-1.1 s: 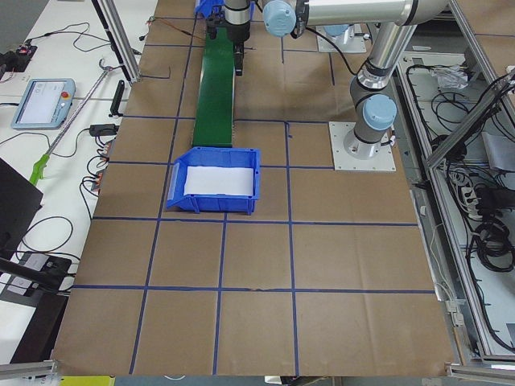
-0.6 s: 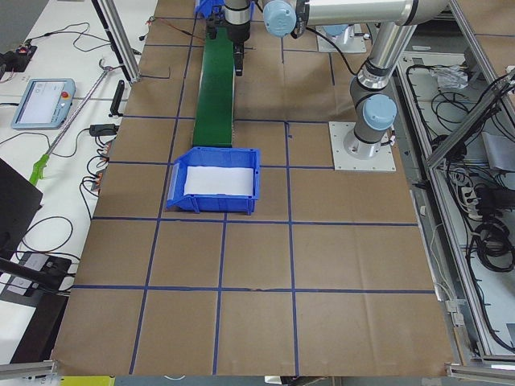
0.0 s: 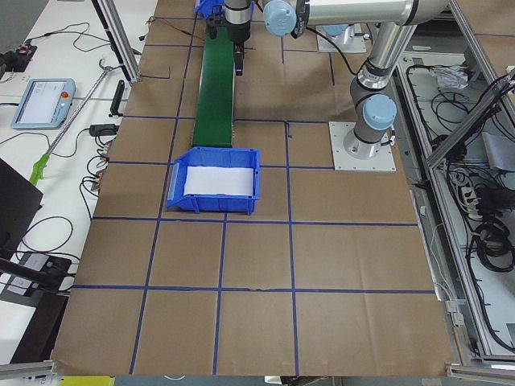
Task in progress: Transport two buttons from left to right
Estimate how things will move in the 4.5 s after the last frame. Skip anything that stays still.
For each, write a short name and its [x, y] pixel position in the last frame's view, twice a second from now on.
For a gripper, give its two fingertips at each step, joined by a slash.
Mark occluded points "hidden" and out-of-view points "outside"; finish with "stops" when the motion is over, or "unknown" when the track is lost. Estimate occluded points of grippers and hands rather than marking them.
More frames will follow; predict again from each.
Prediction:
robot's right gripper: outside [219, 3]/outside [218, 1]/outside outside outside outside outside stops

